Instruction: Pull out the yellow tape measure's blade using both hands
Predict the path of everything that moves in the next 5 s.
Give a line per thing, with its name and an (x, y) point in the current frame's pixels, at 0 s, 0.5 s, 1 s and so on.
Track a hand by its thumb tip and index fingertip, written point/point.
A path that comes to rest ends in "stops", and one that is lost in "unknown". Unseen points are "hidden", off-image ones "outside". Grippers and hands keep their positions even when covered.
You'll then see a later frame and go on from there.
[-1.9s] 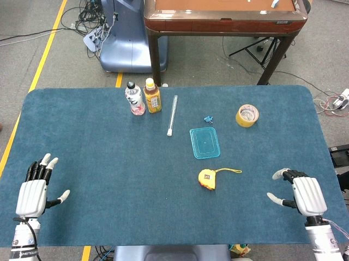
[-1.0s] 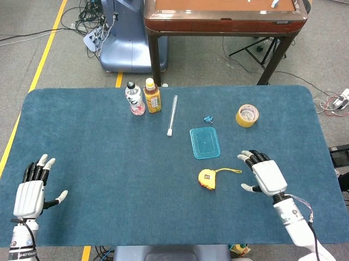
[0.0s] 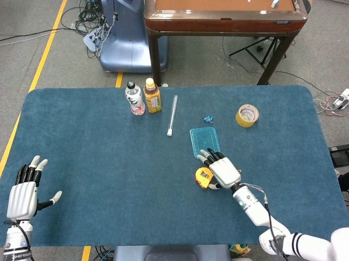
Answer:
yellow tape measure: (204, 177) (198, 175) (198, 175) (198, 175) (198, 174) (184, 167) (169, 162) (160, 160) (152, 160) (146, 160) (143, 159)
left robot hand: (61, 192)/(46, 160) (57, 192)/(42, 162) (60, 192)/(45, 162) (61, 192)/(46, 161) (61, 191)/(48, 160) (78, 180)/(67, 147) (104, 172)/(94, 137) (120, 169)/(110, 135) (129, 168)/(118, 135) (133, 167)/(121, 135) (134, 167)/(122, 135)
right robot hand: (209, 185)/(197, 156) (196, 184)/(185, 155) (202, 185)/(195, 163) (200, 184)/(193, 163) (199, 183)/(193, 163) (185, 177)/(180, 156) (170, 173)/(167, 150) (160, 171)/(159, 148) (151, 170)/(151, 148) (145, 170)/(146, 148) (142, 169)/(143, 147)

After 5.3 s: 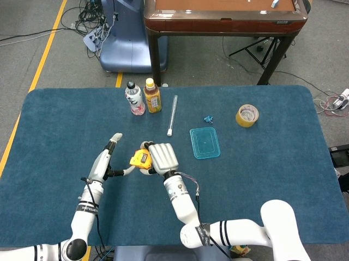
yellow tape measure: (142, 159) (142, 159) (142, 159) (143, 158) (146, 158) (147, 158) (148, 157) (150, 156) (153, 156) (165, 157) (185, 159)
left robot hand: (134, 166)/(122, 135) (134, 166)/(121, 134) (132, 165)/(118, 134) (128, 162)/(114, 132) (122, 157)/(105, 129) (116, 154)/(105, 134) (110, 151)/(106, 141) (107, 150)/(107, 144) (106, 149)/(107, 147) (99, 148)/(100, 146) (97, 149)/(98, 147)
right robot hand: (141, 170)/(141, 147) (141, 169)/(142, 147) (142, 169)/(143, 147) (143, 169)/(144, 146) (145, 169)/(146, 146) (146, 168)/(147, 146) (147, 167)/(148, 145) (149, 167)/(150, 144) (152, 166)/(153, 144) (165, 168)/(165, 145) (184, 169)/(185, 147)

